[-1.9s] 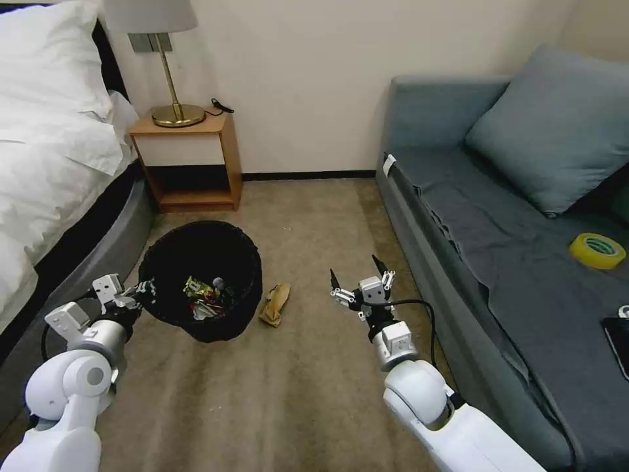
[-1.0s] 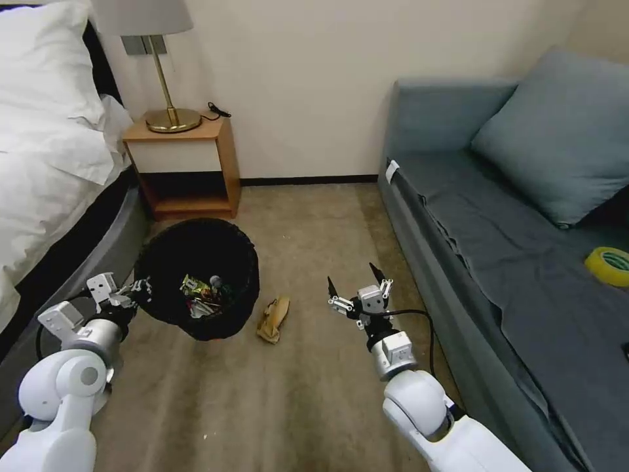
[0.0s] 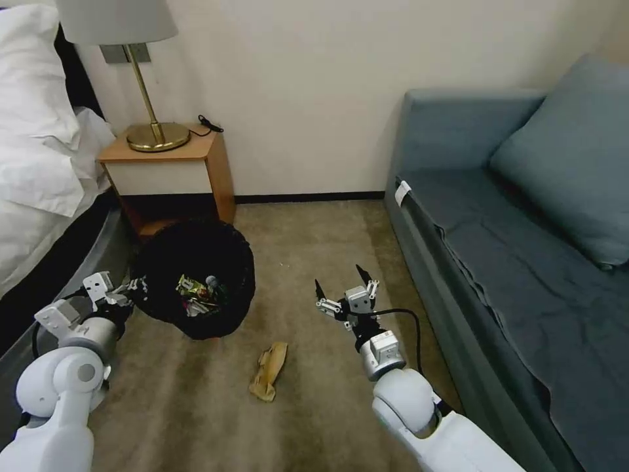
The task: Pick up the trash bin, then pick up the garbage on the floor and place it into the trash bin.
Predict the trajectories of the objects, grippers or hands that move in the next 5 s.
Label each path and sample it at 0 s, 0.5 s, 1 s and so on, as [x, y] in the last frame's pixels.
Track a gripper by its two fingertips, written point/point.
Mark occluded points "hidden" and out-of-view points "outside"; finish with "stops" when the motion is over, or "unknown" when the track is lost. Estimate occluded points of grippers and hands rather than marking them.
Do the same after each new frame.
black-lined trash bin: [193, 279] [190, 283] [191, 303] [179, 306] [167, 304] [166, 303] [165, 302] [166, 303] [165, 302] [168, 301] [178, 299]
crumpled brown paper: [268, 371] [267, 395] [266, 400] [266, 400] [266, 400] [266, 400] [267, 400] [268, 398] [268, 398] [278, 388] [293, 349]
robot's left gripper: [145, 274]/[147, 273] [143, 275]/[145, 275] [146, 298]/[148, 297] [129, 310]/[130, 309] [121, 298]/[122, 297] [122, 295]/[123, 295] [120, 295]/[122, 295] [121, 297]/[123, 296] [121, 297]/[122, 296] [123, 294]/[124, 294] [133, 291]/[135, 291]
robot's right gripper: [358, 268]/[318, 283] [340, 279]/[302, 295] [304, 306]/[269, 325] [271, 352]/[235, 373] [266, 382]/[230, 403] [278, 384]/[244, 400] [288, 380]/[257, 397] [299, 378]/[269, 393] [291, 382]/[270, 393] [286, 381]/[281, 383] [292, 349]/[292, 349]

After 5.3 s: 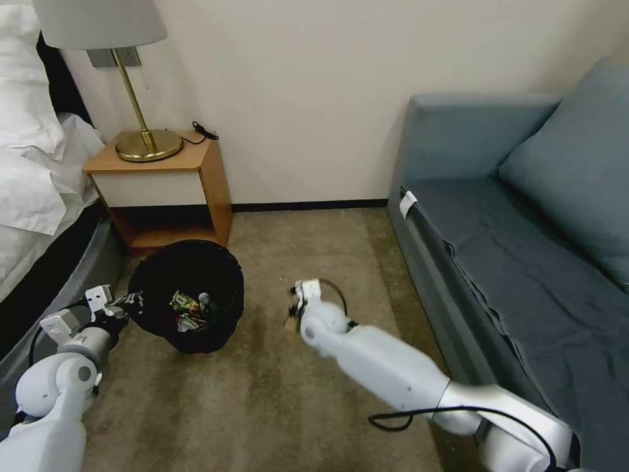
black-lined trash bin: [186, 297] [200, 300] [214, 304] [216, 306] [215, 305] [212, 308] [211, 319] [210, 329] stops
crumpled brown paper: [299, 309] [265, 260] [232, 210] [214, 258] [210, 276] [207, 312] [203, 321] [200, 330] stops
robot's left gripper: [144, 288]/[145, 287] [159, 294]/[160, 293] [175, 293]/[176, 292] [179, 294]/[181, 294] [178, 295]/[180, 295] [174, 297]/[175, 297] [168, 309]/[170, 308] [168, 323]/[170, 323] [158, 326]/[176, 318] [144, 297]/[177, 287] [159, 291]/[198, 288]
robot's right gripper: [300, 300]/[300, 300] [290, 217]/[290, 217] [235, 206]/[234, 206] [218, 255]/[217, 255] [226, 265]/[210, 273] [240, 263]/[203, 282] [256, 257]/[217, 274] [266, 260]/[226, 275] [301, 247]/[261, 257] [359, 271]/[318, 278] [397, 275]/[352, 281]

